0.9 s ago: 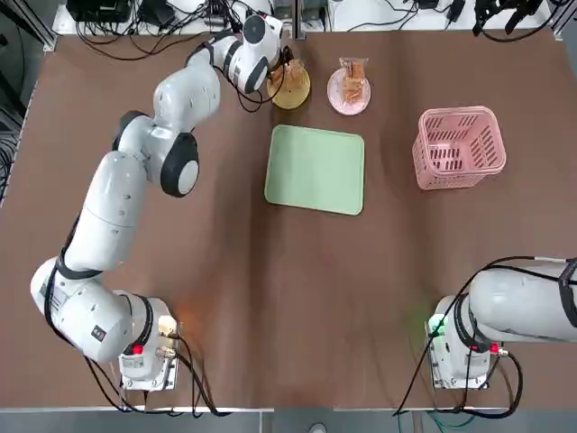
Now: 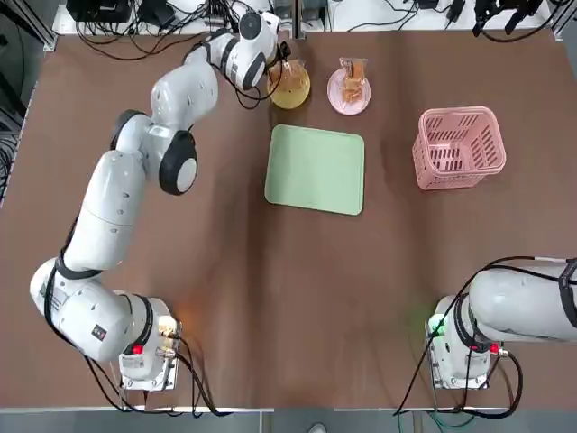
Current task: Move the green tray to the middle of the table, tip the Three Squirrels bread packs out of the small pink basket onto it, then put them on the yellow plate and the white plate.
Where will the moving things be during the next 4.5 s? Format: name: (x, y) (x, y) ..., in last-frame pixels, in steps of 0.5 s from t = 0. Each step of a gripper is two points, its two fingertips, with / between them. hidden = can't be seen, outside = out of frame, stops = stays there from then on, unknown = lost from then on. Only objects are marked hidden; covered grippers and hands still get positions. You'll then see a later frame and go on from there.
left gripper: (265, 69)/(287, 61) (264, 67)/(287, 58) (263, 66)/(286, 57) (262, 66)/(284, 56) (261, 64)/(284, 54) (261, 58)/(284, 49) (253, 50)/(277, 42) (206, 29)/(237, 25) outside outside
right gripper: (476, 35)/(508, 33) (476, 36)/(508, 35) (476, 37)/(508, 36) (476, 38)/(508, 36) (476, 38)/(507, 36) (475, 38)/(506, 36) (476, 38)/(506, 36) (479, 32)/(511, 29) (489, 13)/(525, 14) (485, 25)/(520, 26)

